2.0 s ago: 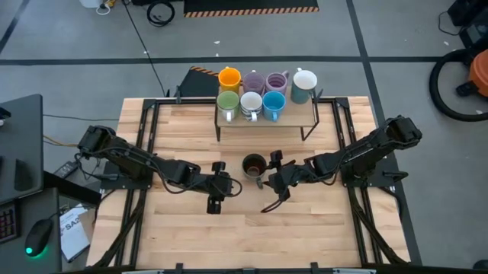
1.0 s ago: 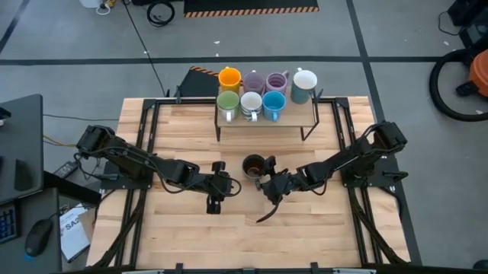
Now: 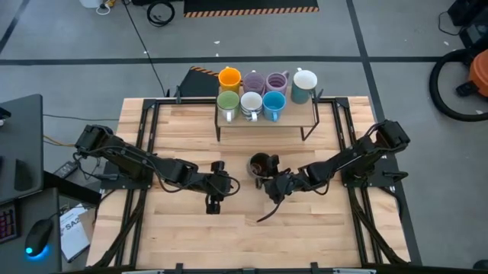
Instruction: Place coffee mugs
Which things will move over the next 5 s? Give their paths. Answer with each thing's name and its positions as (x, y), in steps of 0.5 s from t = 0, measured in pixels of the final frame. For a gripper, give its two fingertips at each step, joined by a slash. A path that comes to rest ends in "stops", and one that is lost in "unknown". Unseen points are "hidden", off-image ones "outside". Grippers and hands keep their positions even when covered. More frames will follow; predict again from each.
dark gray mug: (259, 167) (268, 157) (277, 147) (286, 138) (292, 125) (298, 112) (302, 104) stops
robot's right gripper: (258, 179)/(257, 174) (269, 174)/(268, 169) (279, 163)/(278, 157) (285, 152)/(284, 146) (297, 134)/(297, 128) (300, 122)/(299, 116) (300, 117)/(299, 112) (299, 113)/(299, 108) (299, 116)/(298, 110) (299, 117)/(298, 109) (302, 115)/(301, 106)

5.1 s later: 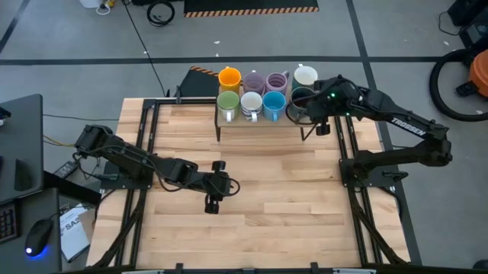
robot's left gripper: (234, 188)/(233, 194) (235, 186)/(234, 191) (231, 178)/(230, 183) (221, 166)/(221, 171) (214, 161)/(214, 167) (213, 163)/(213, 168) (203, 156)/(203, 162) (193, 156)/(194, 161) (191, 156)/(191, 161) (190, 149)/(191, 154) (193, 156)/(193, 161)
robot's right gripper: (303, 114)/(302, 105) (307, 116)/(308, 107) (307, 125)/(309, 117) (308, 129)/(311, 121) (310, 131)/(312, 124) (307, 135)/(308, 128) (307, 136)/(308, 130) (306, 138)/(308, 131) stops

